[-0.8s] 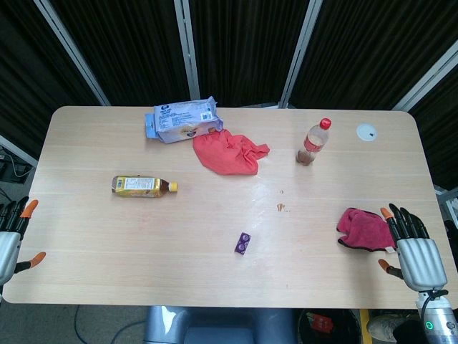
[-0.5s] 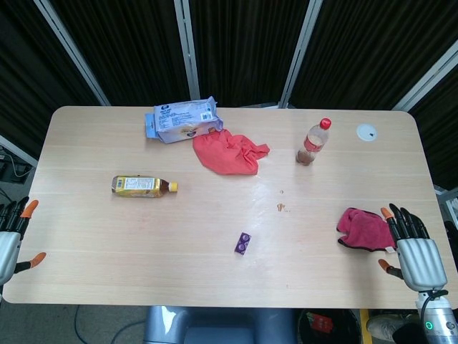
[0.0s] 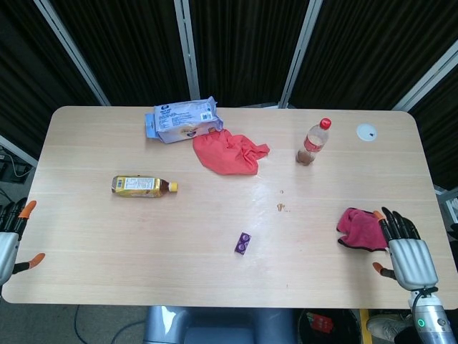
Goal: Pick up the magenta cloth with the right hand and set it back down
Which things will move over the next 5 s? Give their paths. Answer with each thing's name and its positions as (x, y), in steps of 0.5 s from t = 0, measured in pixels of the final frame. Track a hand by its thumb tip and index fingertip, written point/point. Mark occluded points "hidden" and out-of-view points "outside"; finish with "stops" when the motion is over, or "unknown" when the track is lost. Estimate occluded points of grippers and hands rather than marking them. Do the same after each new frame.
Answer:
magenta cloth: (367, 230) (367, 230) (367, 230) (366, 229) (357, 228) (330, 224) (293, 218) (273, 215) (281, 209) (301, 197) (296, 197)
right robot hand: (374, 264)/(374, 211) (367, 253)/(369, 204) (362, 247)/(366, 205) (360, 242)/(365, 213) (351, 235)/(354, 216) (323, 229)/(323, 210) (282, 227)/(280, 209) (268, 219)/(266, 202) (290, 209)/(289, 194) (312, 200)/(312, 187) (296, 207)/(294, 194)

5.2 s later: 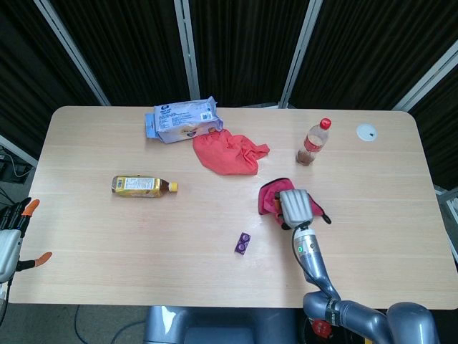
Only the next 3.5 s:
magenta cloth: (288, 201) (256, 211) (311, 187) (337, 187) (331, 209) (344, 224) (345, 229) (345, 229)
right robot hand: (279, 214)/(277, 201) (273, 212)/(270, 200) (322, 189)/(322, 177) (349, 189)/(349, 177) (349, 205)/(349, 163) (364, 222)/(361, 169) (366, 231)/(359, 187) (365, 231)/(352, 179)

